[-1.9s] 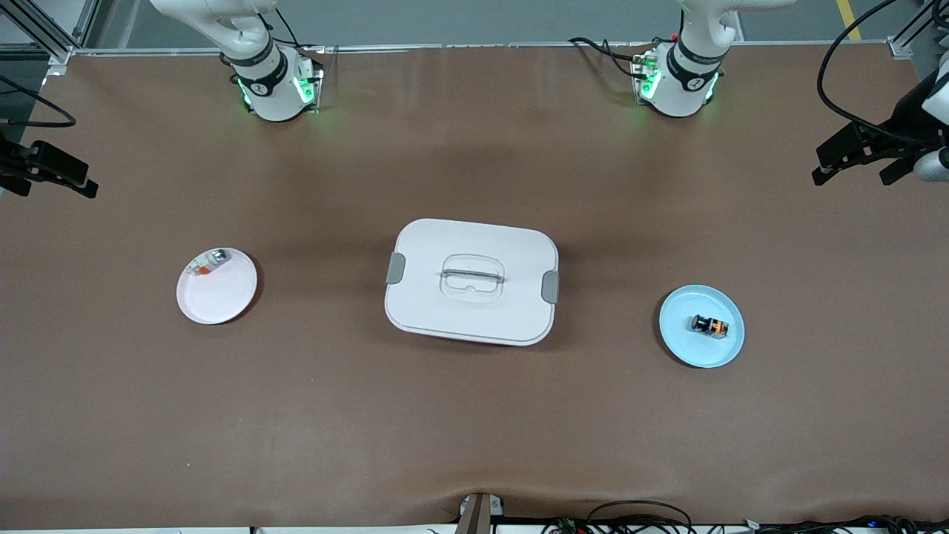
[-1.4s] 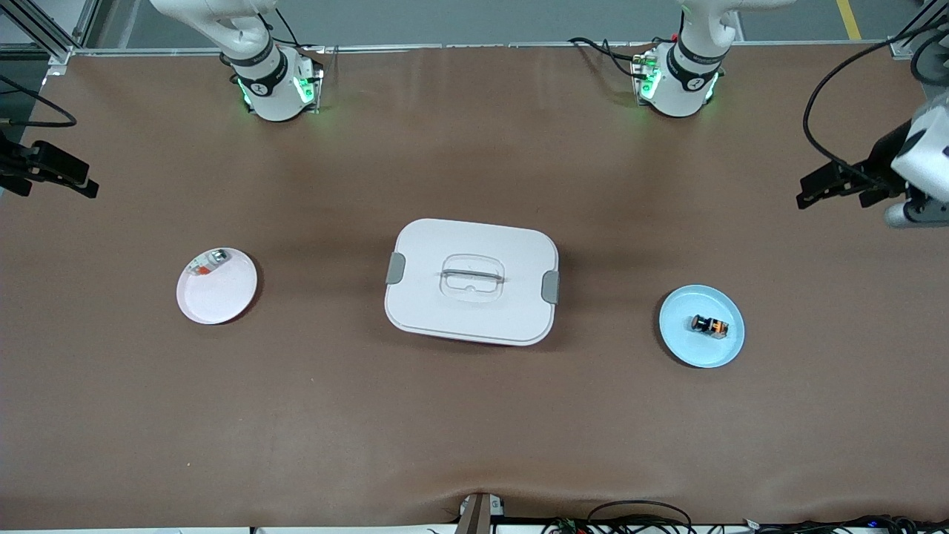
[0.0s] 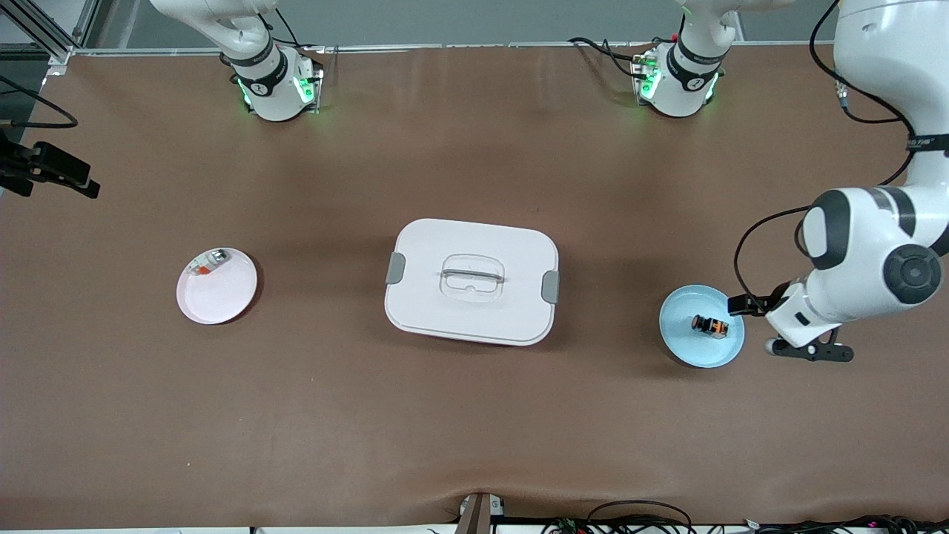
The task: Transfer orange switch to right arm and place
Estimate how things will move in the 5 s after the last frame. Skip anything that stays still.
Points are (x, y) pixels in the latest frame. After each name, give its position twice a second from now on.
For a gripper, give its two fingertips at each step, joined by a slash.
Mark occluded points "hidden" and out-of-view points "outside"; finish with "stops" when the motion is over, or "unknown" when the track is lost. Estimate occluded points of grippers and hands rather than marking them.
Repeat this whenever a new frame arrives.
orange and black switch: (710, 326) (710, 326) (710, 326) hidden hidden hidden hidden (709, 306) (703, 276) (644, 238) (556, 200)
robot's left gripper: (733, 312)/(779, 316) (716, 319)/(760, 325) (705, 318)/(747, 327) (697, 315)/(737, 327) (693, 318)/(732, 332) (689, 318)/(727, 331) (695, 321)/(724, 331) (714, 311)/(745, 319) (695, 277)/(730, 279) (632, 238)/(668, 233) (547, 205)/(581, 190)
robot's right gripper: (33, 190)/(95, 192) (33, 190)/(95, 192) (33, 190)/(94, 192) (32, 190)/(94, 192) (32, 190)/(94, 192) (24, 190)/(86, 192) (24, 190)/(85, 192) (22, 190)/(84, 192) (34, 197)/(95, 198) (37, 184)/(100, 183) (75, 192)/(120, 182)

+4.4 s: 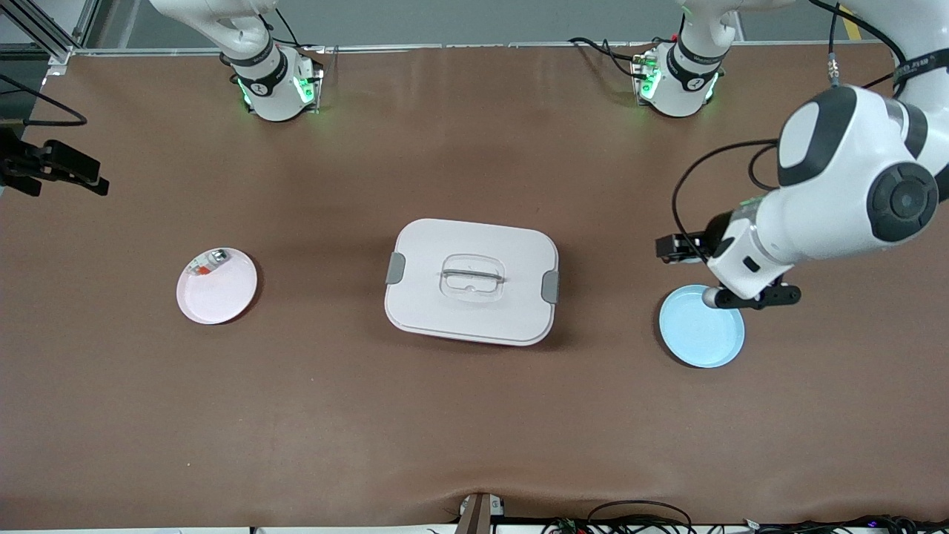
orange and black switch: (670, 249) (582, 211) (518, 192) (472, 187) (426, 182) (410, 183) stops
robot's left gripper: (657, 250)/(693, 248) (575, 211)/(609, 198) (488, 188)/(519, 171) (423, 177)/(450, 157) (404, 189)/(420, 159) (392, 195)/(408, 165) stops
robot's right gripper: (42, 190)/(104, 189) (54, 189)/(105, 181) (145, 208)/(177, 194) (261, 180)/(296, 163) (339, 173)/(375, 145) (361, 168)/(397, 138) (365, 179)/(401, 155) (385, 183)/(422, 161) (403, 185)/(432, 168) stops

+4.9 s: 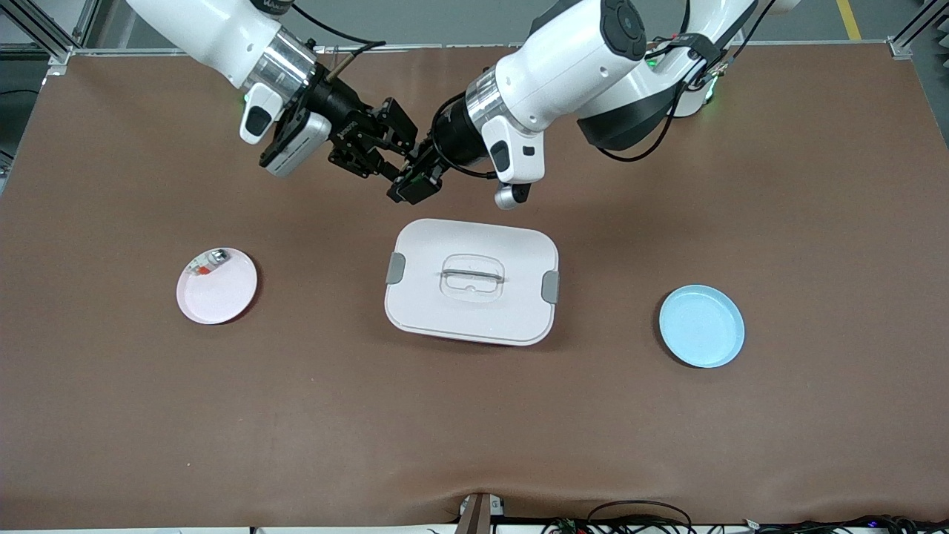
orange and black switch: (406, 184) (407, 185) (409, 187) (393, 195) (342, 215) (291, 234) (196, 254) (180, 256) (202, 276) (206, 282) (211, 286)
robot's left gripper: (392, 196)/(407, 165) (393, 197)/(408, 166) (395, 199)/(410, 168) (392, 198)/(412, 158) (409, 204)/(428, 161) (483, 200)/(510, 161) (576, 187)/(617, 159) (663, 185)/(717, 173) (780, 204)/(833, 196) (823, 213)/(876, 205) (837, 213)/(890, 207)
robot's right gripper: (407, 182)/(429, 168) (409, 183)/(426, 172) (411, 186)/(428, 175) (414, 193)/(431, 184) (395, 205)/(414, 192) (305, 236)/(320, 218) (186, 262)/(198, 242) (168, 265)/(177, 245) (190, 286)/(197, 267) (195, 296)/(200, 279) (200, 295)/(205, 279)

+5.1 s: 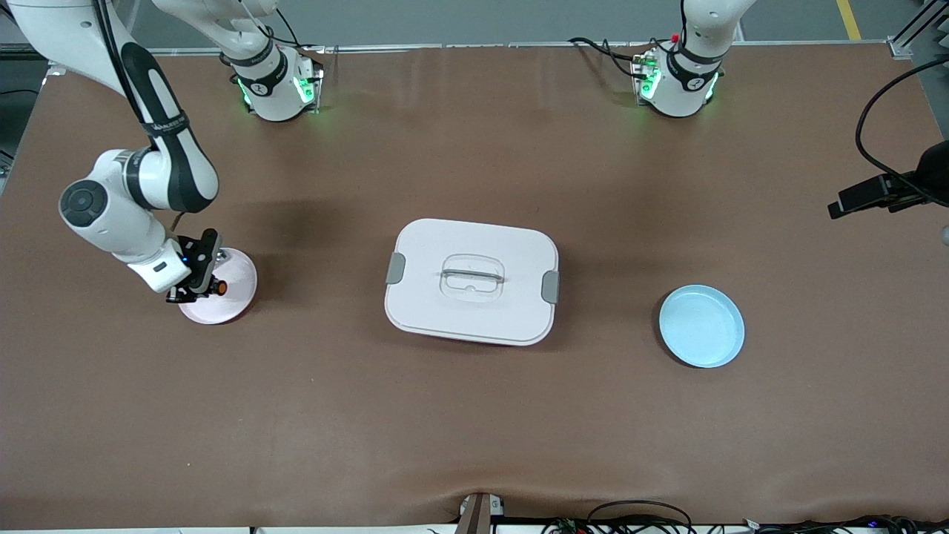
robot's left gripper: (833, 213)/(887, 207) (843, 206)/(900, 200) (848, 203)/(906, 196) (843, 202)/(902, 195) (853, 197)/(912, 190) (839, 198)/(898, 193) (809, 197)/(869, 195) stops
robot's right gripper: (202, 295)/(207, 279) (206, 294)/(210, 278) (212, 296)/(215, 280) (215, 295)/(219, 279) (213, 299)/(217, 280) (198, 310)/(206, 273) (165, 304)/(180, 264) (124, 296)/(152, 257) (94, 272)/(139, 237) (64, 262)/(123, 244) (25, 258)/(90, 247)

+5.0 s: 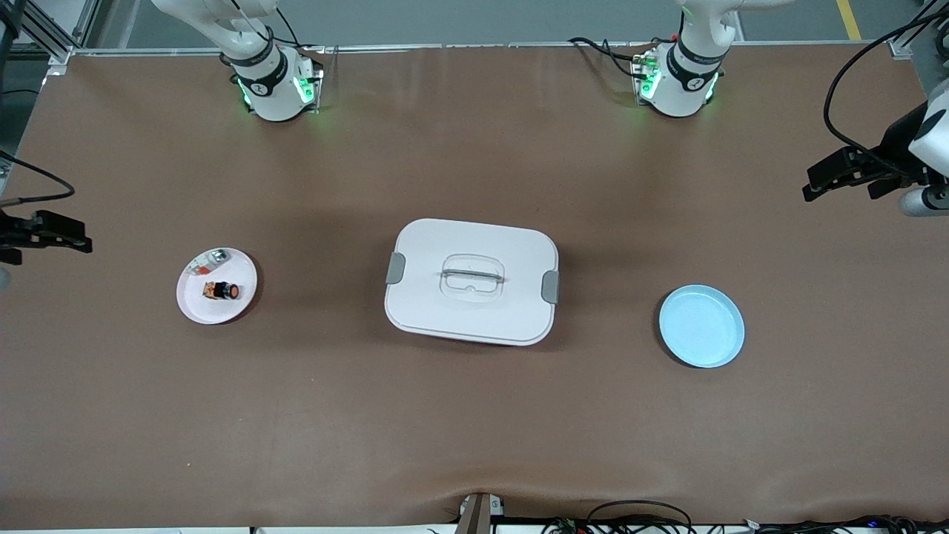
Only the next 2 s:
robot's right gripper: (25, 258)/(90, 247) (7, 231)/(63, 222) (28, 233)/(85, 229) (37, 220)/(98, 217) (46, 216)/(107, 213)

